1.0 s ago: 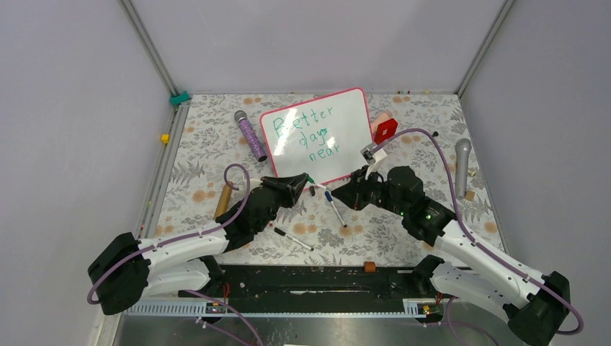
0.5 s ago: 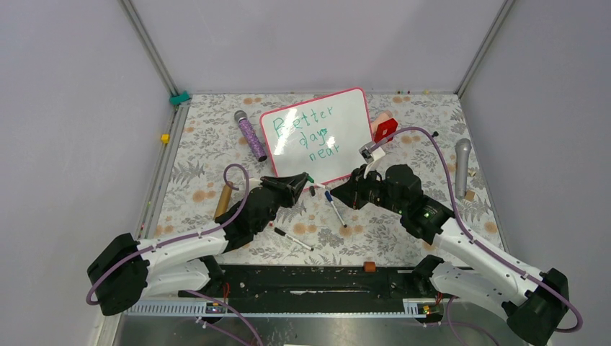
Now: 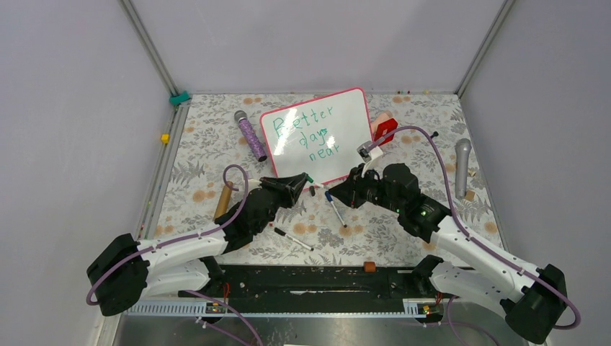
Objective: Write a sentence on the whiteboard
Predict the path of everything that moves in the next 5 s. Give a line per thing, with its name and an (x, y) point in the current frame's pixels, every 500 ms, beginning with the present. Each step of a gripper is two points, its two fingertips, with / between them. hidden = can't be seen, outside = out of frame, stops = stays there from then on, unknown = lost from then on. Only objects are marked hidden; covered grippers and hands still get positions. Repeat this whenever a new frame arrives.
green-capped marker: (325, 188) (325, 187) (326, 187) (337, 193) (356, 214) (359, 228) (353, 223) (348, 220) (345, 219) (331, 217) (325, 216)
robot's left gripper: (306, 177)/(306, 176) (307, 175)/(307, 174) (309, 174)/(309, 173) (320, 182)/(320, 181) (344, 208)/(344, 208) (355, 231)/(355, 223) (336, 233)/(337, 219) (296, 218)/(302, 207) (264, 210)/(277, 200) (248, 209)/(268, 201) (243, 202)/(268, 198)
robot's right gripper: (330, 190)/(331, 189) (326, 185)/(327, 184) (321, 183)/(323, 181) (332, 190)/(334, 188) (356, 216)/(358, 214) (363, 229)/(365, 227) (359, 229)/(361, 227) (355, 236)/(357, 234) (351, 227)/(353, 225) (327, 215)/(333, 211) (338, 210)/(355, 202)

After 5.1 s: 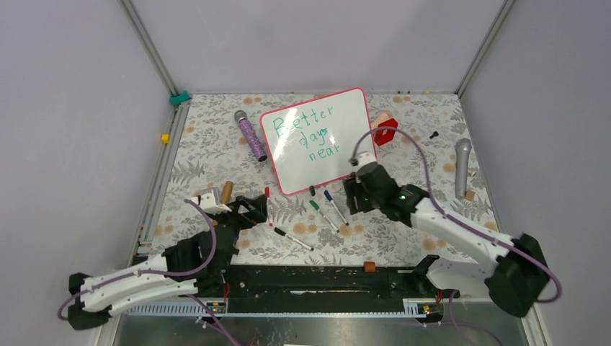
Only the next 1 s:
robot's left gripper: (240, 200)/(264, 195) (226, 182)/(253, 177) (215, 175)/(242, 174)
robot's right gripper: (348, 203)/(365, 197) (388, 185)/(409, 183) (395, 175)/(422, 175)

